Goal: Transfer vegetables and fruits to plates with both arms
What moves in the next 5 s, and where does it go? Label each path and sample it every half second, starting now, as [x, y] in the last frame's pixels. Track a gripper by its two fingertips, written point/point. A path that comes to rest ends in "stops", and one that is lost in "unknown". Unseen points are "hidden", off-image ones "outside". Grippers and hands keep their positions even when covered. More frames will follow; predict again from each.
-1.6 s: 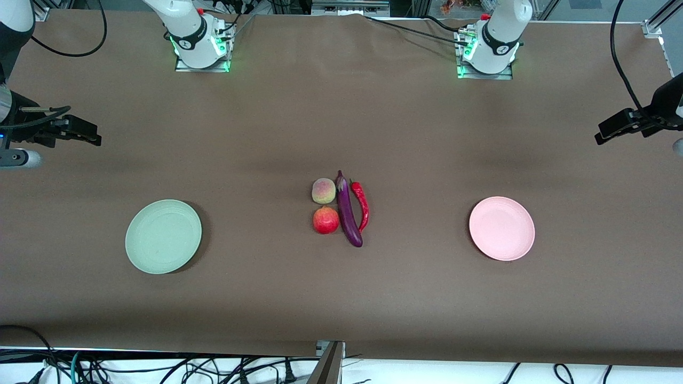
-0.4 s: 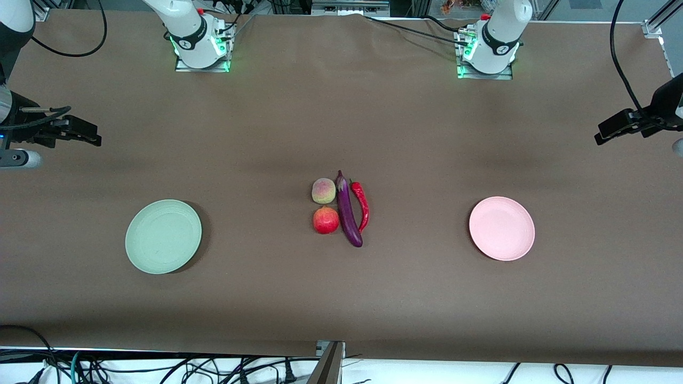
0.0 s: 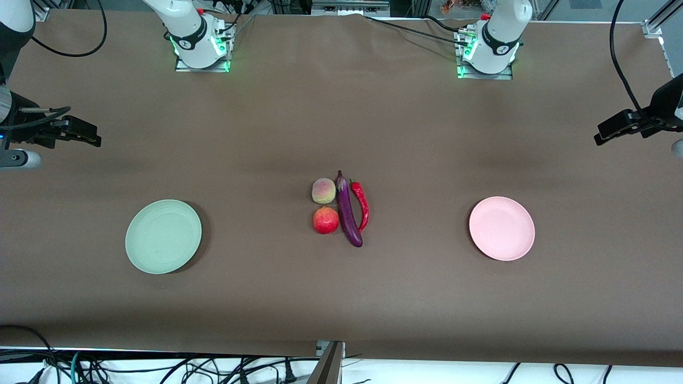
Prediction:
robot's left gripper: [597, 141]/[639, 134] [597, 141]/[639, 134] [596, 142]/[638, 135] [596, 142]/[638, 135] [595, 142]/[637, 135] [595, 142]/[637, 135] [596, 142]/[638, 135] [596, 142]/[638, 135] [592, 144]/[633, 137] [545, 164]/[583, 162] [459, 192]/[493, 186]
robot's right gripper: [55, 144]/[98, 143] [56, 150]/[98, 149] [65, 165]/[107, 163] [80, 171]/[120, 168] [103, 179]/[142, 175] [205, 195]/[239, 195] [278, 195]/[309, 198] [304, 191]/[333, 193] [309, 190]/[336, 192] [310, 195]/[336, 196] [302, 199]/[325, 201]

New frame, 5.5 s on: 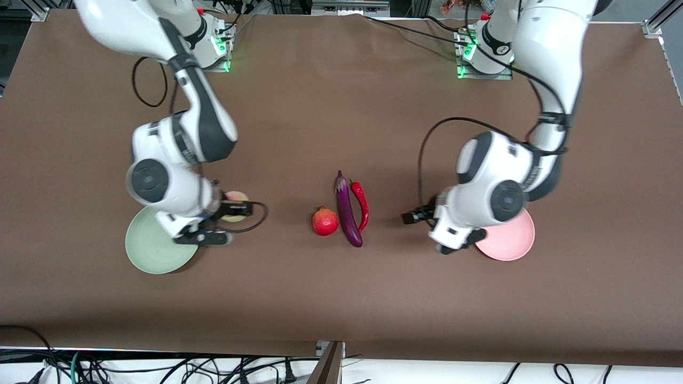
yellow-pink peach: [235, 206] [155, 219] [145, 231] stops
red pomegranate: [326, 221] [326, 220] [326, 220] [326, 220] [326, 220] [326, 220] [326, 220] [326, 220] [326, 220] [325, 221] [278, 227]
red chili pepper: [362, 205] [362, 205] [362, 205] [362, 205] [363, 206] [372, 211] [415, 228] [463, 233] [477, 229] [492, 225] [490, 224]
robot's left gripper: [405, 215]/[433, 205] [364, 208]/[391, 200] [362, 205]/[387, 196] [359, 204]/[384, 195] [356, 201]/[373, 195] [364, 203]/[370, 201] [412, 223]/[417, 222] [465, 229]/[471, 230] [497, 227]/[503, 228] [490, 222]/[497, 223] [480, 219]/[506, 224]
robot's right gripper: [219, 213]/[244, 213] [138, 228]/[162, 225] [132, 239]/[155, 235] [135, 242]/[158, 238] [122, 249]/[153, 243] [173, 244]/[203, 240] [251, 232]/[280, 235] [303, 220]/[330, 225] [309, 219]/[336, 223] [312, 222]/[336, 225] [287, 232]/[312, 235]

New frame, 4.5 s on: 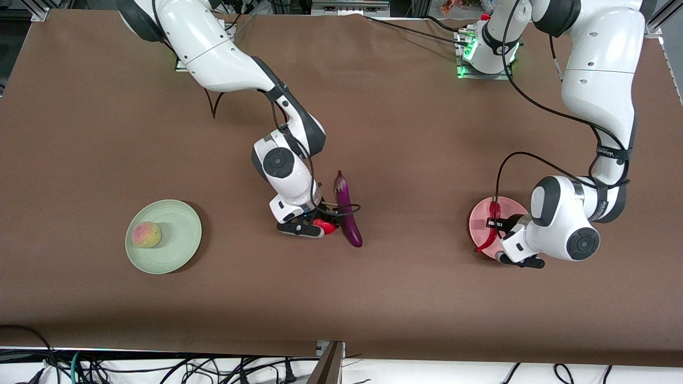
red pomegranate: [326, 221] [278, 227] [231, 232] [200, 230] [176, 228] stops
purple eggplant: [347, 211] [347, 211] [347, 211] [347, 211] [347, 211] [347, 211] [353, 218] [391, 218] [436, 216] [473, 222] [509, 227]
robot's left gripper: [490, 222]/[497, 223] [481, 219]/[506, 224] [435, 204]/[465, 201] [351, 192]/[380, 183] [331, 201]/[357, 192] [329, 200]/[348, 194] [339, 206]/[348, 203] [383, 215]/[391, 213] [434, 196]/[443, 196] [490, 198]/[499, 199] [509, 209]/[517, 212]
robot's right gripper: [312, 222]/[336, 225] [288, 232]/[313, 235] [216, 236]/[243, 236] [162, 236]/[188, 232] [165, 233]/[189, 230] [157, 238]/[185, 235] [123, 230]/[158, 226] [86, 187]/[128, 181] [74, 147]/[119, 141] [78, 140]/[122, 135] [77, 142]/[121, 137]

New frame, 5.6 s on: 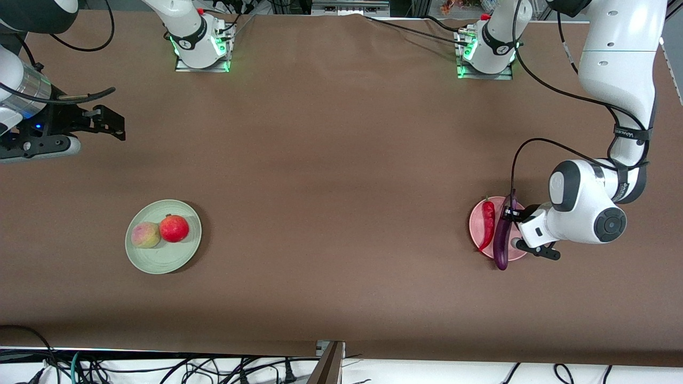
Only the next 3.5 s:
robot's left gripper: [503, 215]/[511, 218] [499, 214]/[522, 221] [500, 215]/[526, 223] [516, 198]/[545, 205] [558, 134]/[599, 140] [562, 121]/[605, 126] [559, 105]/[603, 108] [562, 108]/[606, 110]

